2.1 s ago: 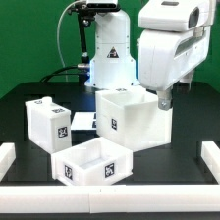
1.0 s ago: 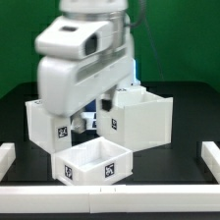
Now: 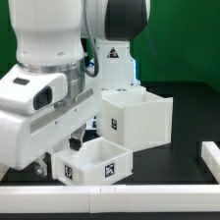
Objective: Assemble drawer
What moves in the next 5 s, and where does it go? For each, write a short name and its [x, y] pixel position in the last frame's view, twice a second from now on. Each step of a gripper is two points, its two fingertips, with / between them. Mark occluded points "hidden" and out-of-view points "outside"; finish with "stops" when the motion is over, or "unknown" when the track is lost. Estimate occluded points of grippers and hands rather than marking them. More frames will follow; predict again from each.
white open drawer tray with knob: [92, 163] [89, 162] [74, 160] [49, 158] [40, 159] [41, 162] stops
gripper: [46, 171]/[72, 151] [51, 172]/[68, 158] [48, 164]/[50, 163] [19, 161]/[21, 160] [15, 167]/[17, 166] [8, 170]/[22, 155] [29, 128]/[57, 113] [50, 128]/[77, 114] [80, 87]/[110, 80] [83, 96]/[114, 89] [90, 94]/[118, 86]

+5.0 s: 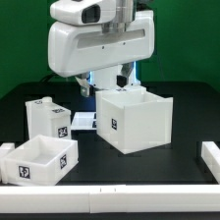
large white drawer housing: [133, 119] [133, 119] [133, 119] [133, 119] [133, 119] [133, 119] [133, 119] [133, 119] [133, 119] [135, 119] [138, 116]
gripper: [90, 94]/[118, 86] [94, 98]/[122, 91] [97, 100]/[124, 93] [77, 100]/[106, 95] [84, 100]/[112, 95] [94, 96]/[122, 91] [92, 110]/[120, 104] [93, 115]/[121, 109] [99, 116]/[115, 112] [106, 114]/[108, 114] [107, 114]/[108, 114]

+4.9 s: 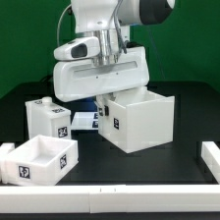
large white drawer housing: [136, 118] [148, 105] [153, 93] [152, 90] [150, 93] [152, 100] [159, 113] [162, 118] [164, 122] [164, 126] [164, 129]
gripper: [106, 114]/[108, 114] [120, 91]/[122, 90] [119, 80]/[120, 80] [123, 76]/[124, 76] [121, 83]/[123, 83] [118, 84]/[120, 84] [127, 102]/[129, 102] [131, 110]/[133, 110] [121, 109]/[144, 110] [111, 108]/[146, 110] [114, 123]/[153, 124]

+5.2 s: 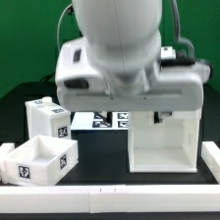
large white drawer housing: [164, 130] [163, 130] [163, 130] [163, 130] [165, 130] [167, 134] [170, 139] [174, 143] [179, 146] [188, 146] [192, 146]
gripper: [113, 120]/[153, 120] [111, 109]/[153, 107] [113, 88]/[155, 85] [114, 103]/[154, 101] [128, 102]/[140, 102] [131, 100]/[133, 100] [132, 102]/[134, 102] [135, 100]/[135, 101] [157, 101]/[157, 102] [166, 102]/[167, 102] [161, 95]/[165, 99]

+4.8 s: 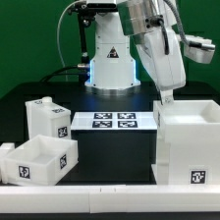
gripper: [166, 101]/[167, 103] [139, 82]/[150, 85] [123, 86]/[148, 86] [88, 93]/[126, 87] [67, 99]/[108, 89] [58, 101]/[94, 91] [41, 113]/[63, 102] [40, 126]/[59, 114] [31, 136]/[51, 122] [23, 139]/[45, 125] [27, 138]/[50, 125]

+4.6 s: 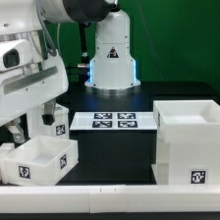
white open drawer tray with knob: [41, 162] [41, 162] [41, 162] [41, 162] [36, 165] [35, 168] [40, 166] [60, 161] [77, 159] [84, 156] [99, 156]
white narrow drawer with knob and tags: [47, 124] [47, 124] [47, 123] [46, 123] [43, 123] stops
gripper: [24, 139]/[46, 125] [27, 141]/[50, 127] [30, 151]/[55, 136] [30, 154]/[55, 138] [29, 149]/[43, 141] [39, 146]/[41, 145] [46, 142]/[47, 142] [59, 138]/[59, 138] [74, 137]/[74, 136] [73, 137]/[73, 137] [81, 138]/[81, 137]

